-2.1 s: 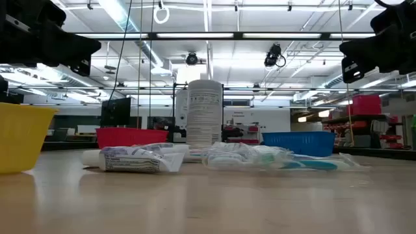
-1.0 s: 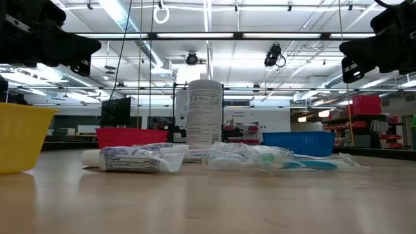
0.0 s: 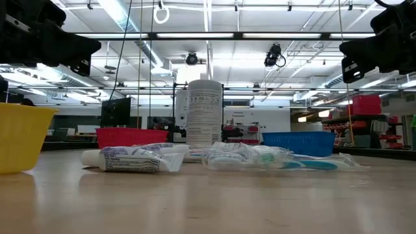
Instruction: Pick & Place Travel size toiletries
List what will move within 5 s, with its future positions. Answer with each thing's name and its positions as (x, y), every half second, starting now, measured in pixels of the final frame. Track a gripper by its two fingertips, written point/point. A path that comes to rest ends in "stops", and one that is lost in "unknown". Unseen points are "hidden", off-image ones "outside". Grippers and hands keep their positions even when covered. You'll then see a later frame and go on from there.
robot's left gripper: (99, 47)/(97, 45) (99, 46)/(97, 45) (99, 29)/(98, 27) (100, 30)/(99, 28) (98, 30)/(96, 28) (105, 18)/(103, 16) (127, 8)/(125, 6) (151, 11)/(149, 8) (159, 31)/(158, 29) (151, 51)/(150, 49) (154, 57)/(153, 56)

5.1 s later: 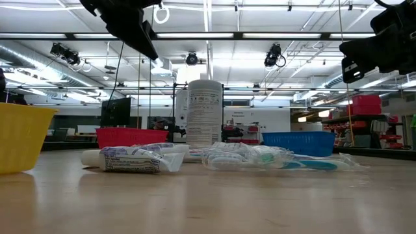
robot's left gripper: (157, 59)/(156, 58) (166, 74)/(165, 73) (168, 83)/(162, 83) (169, 84)/(162, 84) (170, 101)/(163, 102) (167, 117)/(160, 118) (162, 122)/(155, 123) (156, 139)/(148, 140) (160, 148)/(152, 149) (160, 152)/(152, 154) (164, 157)/(156, 159)

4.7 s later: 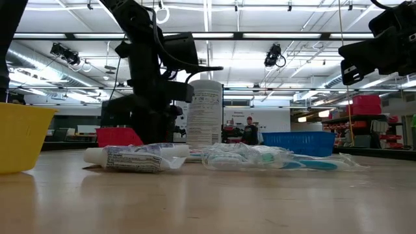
dark disposable razor: hidden hidden hidden hidden hidden (157, 140) (156, 121) (150, 112) (137, 87) (100, 66) (62, 46)
robot's left gripper: (163, 154)/(156, 156) (163, 157)/(156, 159) (161, 158)/(158, 158) (160, 158)/(158, 158) (160, 157)/(158, 158) (158, 150)/(155, 150) (156, 123)/(154, 123) (151, 114)/(149, 114) (138, 90)/(134, 89) (119, 73)/(114, 73) (87, 35)/(80, 33)

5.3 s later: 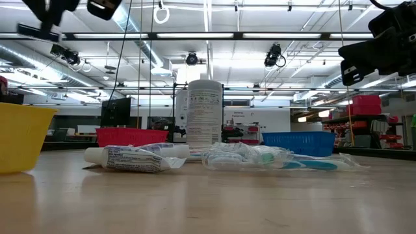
dark disposable razor: (40, 33) (1, 19) hidden hidden hidden hidden hidden hidden hidden hidden hidden
robot's left gripper: (53, 20)/(44, 17) outside outside outside outside outside outside outside outside outside (28, 62)/(14, 61)

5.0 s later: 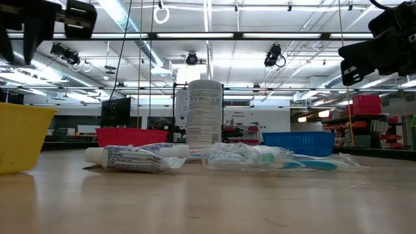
robot's left gripper: (28, 62)/(14, 61) (78, 69)/(76, 69) (99, 71)/(98, 70) (115, 66)/(114, 66) (124, 66)/(123, 66) (142, 66)/(141, 66) (146, 68)/(145, 67) (156, 85)/(156, 84) (169, 82)/(169, 82) (162, 113)/(161, 113) (168, 119)/(168, 119)

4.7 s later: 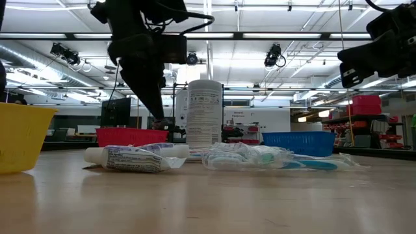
robot's left gripper: (162, 120)/(162, 120) (167, 120)/(167, 120) (166, 123)/(162, 121) (162, 144)/(160, 143) (160, 145)/(158, 145) (149, 159)/(146, 160) (148, 160)/(145, 161) (145, 161)/(144, 161) (135, 157)/(134, 157) (132, 123)/(130, 122) (100, 78)/(96, 76)

